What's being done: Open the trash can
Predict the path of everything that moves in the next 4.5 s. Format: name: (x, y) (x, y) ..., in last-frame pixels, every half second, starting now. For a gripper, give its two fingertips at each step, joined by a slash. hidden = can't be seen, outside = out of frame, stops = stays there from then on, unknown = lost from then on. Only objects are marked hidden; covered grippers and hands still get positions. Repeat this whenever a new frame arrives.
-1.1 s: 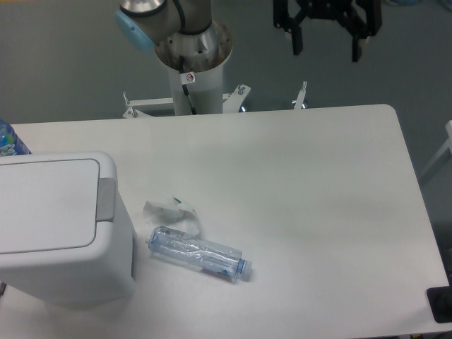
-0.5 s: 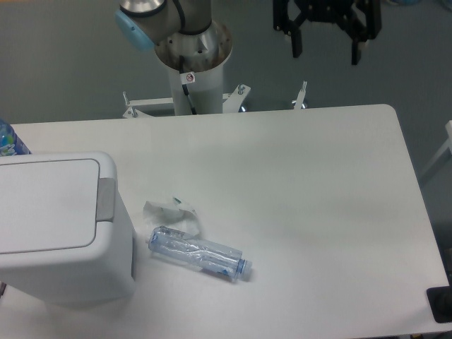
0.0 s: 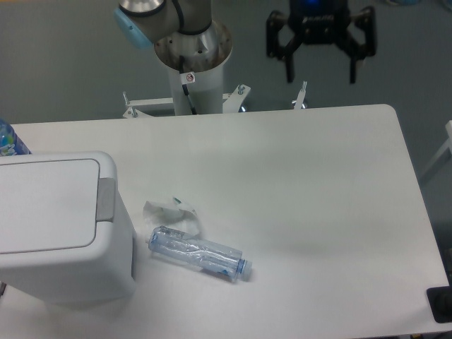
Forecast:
gripper: (355, 78)/(297, 79) (283, 134)/(225, 136) (225, 168)/(169, 166) (195, 191)/(137, 190) (173, 203)/(117, 200) (167, 206)/(111, 202) (165, 207)/(109, 203) (164, 209)/(109, 204) stops

